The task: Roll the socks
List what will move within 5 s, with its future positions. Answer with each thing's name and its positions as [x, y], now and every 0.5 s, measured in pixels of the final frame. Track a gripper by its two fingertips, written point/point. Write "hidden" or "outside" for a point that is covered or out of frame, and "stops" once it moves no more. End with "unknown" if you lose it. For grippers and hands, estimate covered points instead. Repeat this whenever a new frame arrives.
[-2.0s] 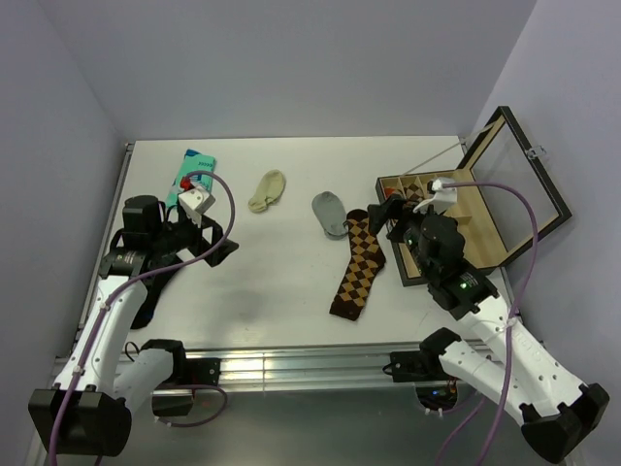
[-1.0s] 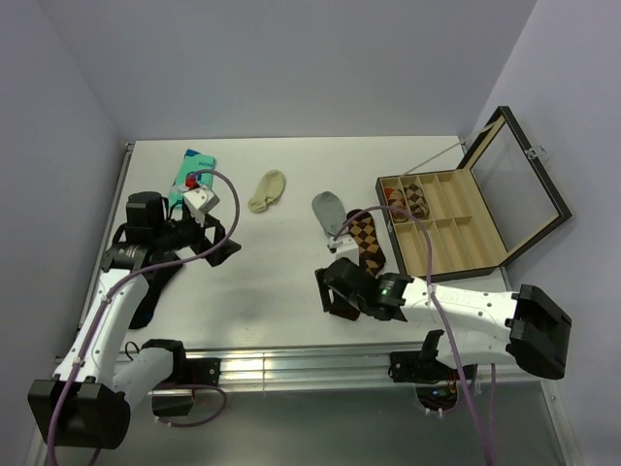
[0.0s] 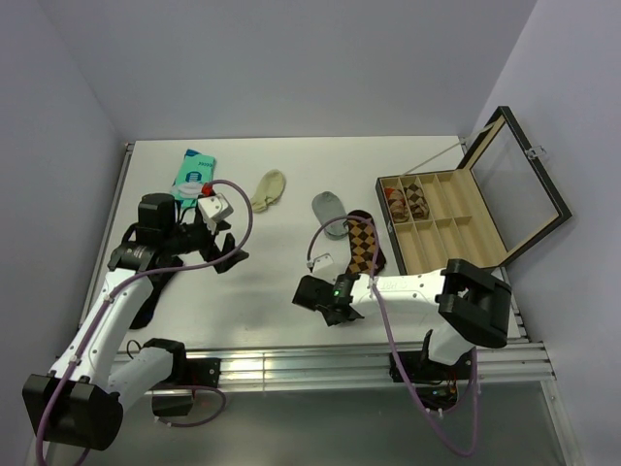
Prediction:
brown argyle sock: [358, 264] [348, 266] [336, 268] [329, 269] [329, 269] [311, 271] [298, 276] [296, 261] stops
robot's left gripper: [231, 227]/[248, 253] [228, 226]/[245, 253] [224, 225]/[242, 254] [224, 221]/[243, 249] [224, 219]/[243, 247] [222, 219]/[242, 247] [222, 217]/[241, 245] [223, 223]/[241, 252] [251, 260]/[258, 294] [278, 298]/[277, 328] [289, 299]/[289, 321]
robot's right gripper: [335, 314]/[344, 309] [298, 300]/[301, 298] [275, 316]/[281, 313] [307, 269]/[326, 268] [334, 270]/[355, 269] [302, 287]/[322, 281] [289, 283]/[306, 274] [292, 255]/[309, 245] [293, 217]/[314, 212] [322, 229]/[340, 229] [337, 236]/[350, 236]

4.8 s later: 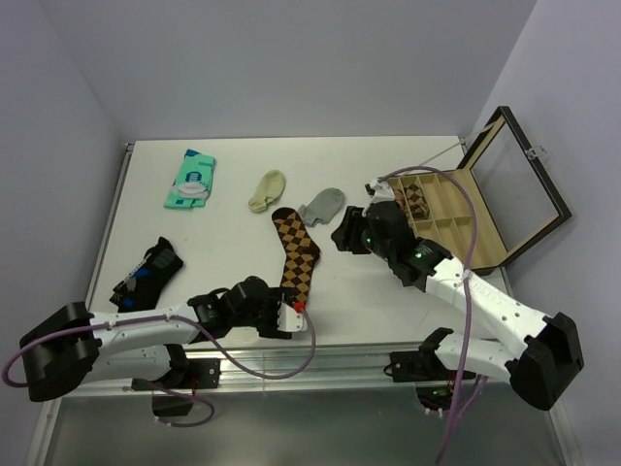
robot's left gripper: [289, 299]/[289, 323] [291, 297]/[291, 317] [297, 307]/[297, 307] [296, 304]/[296, 304] [289, 309]/[289, 309] [288, 309]/[288, 309] [288, 309]/[288, 309] [288, 309]/[288, 309] [288, 309]/[288, 309] [287, 307]/[287, 307] [289, 300]/[290, 304]
robot's right gripper: [333, 234]/[347, 235] [341, 234]/[352, 234] [345, 237]/[356, 237] [352, 246]/[361, 246] [332, 279]/[340, 276] [308, 299]/[319, 292] [293, 317]/[304, 307] [285, 311]/[298, 301] [288, 305]/[298, 298] [289, 304]/[289, 304] [299, 303]/[299, 303]

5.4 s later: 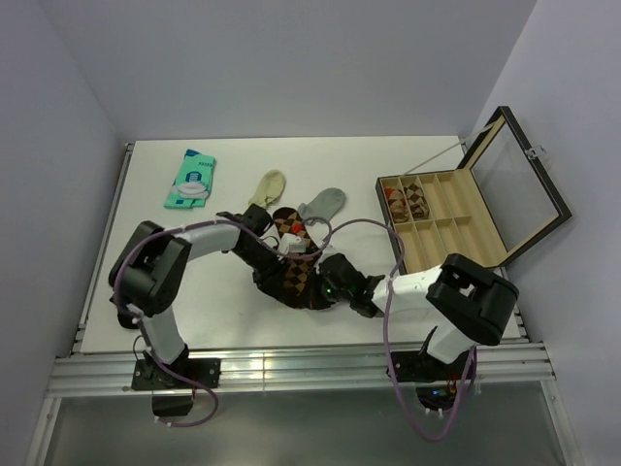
robot's left gripper: [282, 293]/[283, 299] [275, 269]/[279, 286] [291, 290]/[292, 315] [299, 297]/[298, 320] [306, 289]/[306, 305] [309, 302]/[308, 307] [305, 302]/[305, 304] [290, 305]/[290, 306] [288, 302]/[288, 303] stops
robot's right gripper: [298, 301]/[298, 301] [301, 300]/[301, 300] [309, 299]/[309, 299] [310, 300]/[310, 300] [312, 300]/[312, 300] [315, 300]/[315, 300] [310, 288]/[317, 290] [329, 268]/[343, 272] [329, 280]/[341, 277] [306, 299]/[317, 291] [290, 302]/[298, 293]

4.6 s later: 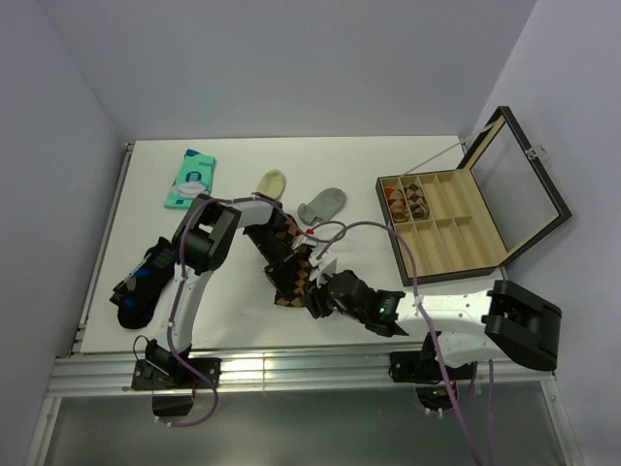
robot's left gripper: [289, 299]/[289, 299] [288, 299]/[289, 299] [288, 298]/[289, 298] [285, 279]/[286, 280] [269, 256]/[273, 262] [281, 280]/[283, 296] [293, 288]/[293, 306] [298, 292]/[298, 303] [299, 301]/[299, 301] [297, 304]/[297, 304] [294, 303]/[294, 303]
robot's right gripper: [300, 299]/[310, 291] [290, 303]/[298, 294] [291, 299]/[291, 299] [295, 295]/[295, 295] [294, 291]/[294, 291] [301, 295]/[302, 295] [301, 297]/[302, 297] [301, 297]/[301, 297] [300, 289]/[312, 292] [332, 257]/[347, 262] [338, 275]/[352, 275]

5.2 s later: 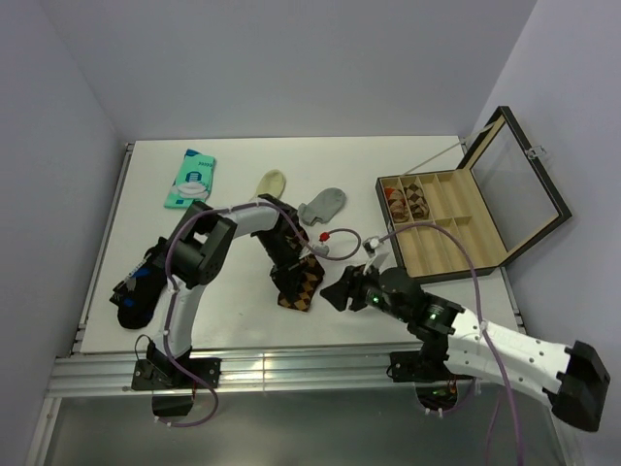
robot's left gripper: [293, 302]/[293, 302] [293, 305]/[293, 305] [293, 304]/[293, 304] [292, 304]/[292, 304] [290, 303]/[291, 304] [289, 303]/[290, 303] [289, 303]/[290, 303] [286, 300]/[289, 301] [278, 278]/[281, 280] [261, 248]/[264, 251] [248, 231]/[257, 242]
robot's right gripper: [321, 291]/[335, 287] [306, 306]/[317, 298] [291, 310]/[301, 299] [288, 311]/[297, 301] [287, 310]/[296, 301] [286, 312]/[298, 300] [289, 312]/[300, 300] [292, 306]/[295, 303] [292, 306]/[295, 303] [299, 301]/[302, 299] [297, 292]/[299, 291]

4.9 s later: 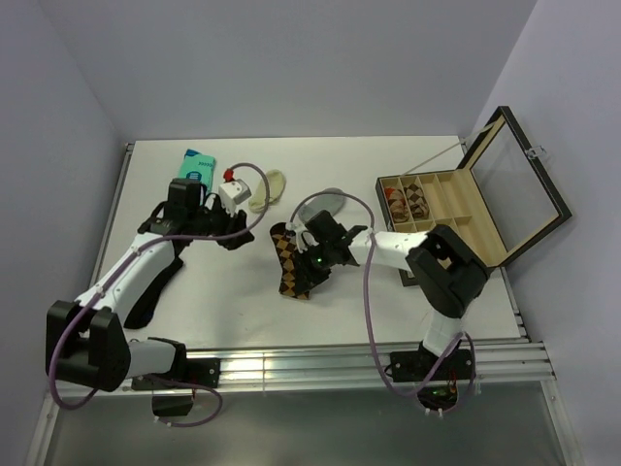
brown argyle sock: [292, 260] [295, 262] [294, 259] [294, 259] [294, 259] [294, 259] [297, 261] [303, 265] [302, 270] [296, 275] [294, 277]
robot's left gripper: [245, 228]/[254, 238] [270, 266]/[275, 289] [287, 287]/[288, 309] [292, 287]/[293, 305] [295, 284]/[294, 300] [296, 286]/[296, 292] [298, 287]/[297, 292] [297, 291]/[296, 295] [297, 291]/[296, 294] [290, 298]/[290, 300] [288, 302]/[289, 303]
robot's right gripper: [297, 293]/[299, 291] [300, 294]/[303, 293] [299, 294]/[302, 294] [299, 294]/[302, 294] [300, 293]/[302, 293] [300, 291]/[303, 291] [307, 273]/[318, 274] [340, 249]/[354, 252] [345, 262]/[359, 262] [319, 292]/[334, 285] [290, 309]/[305, 296]

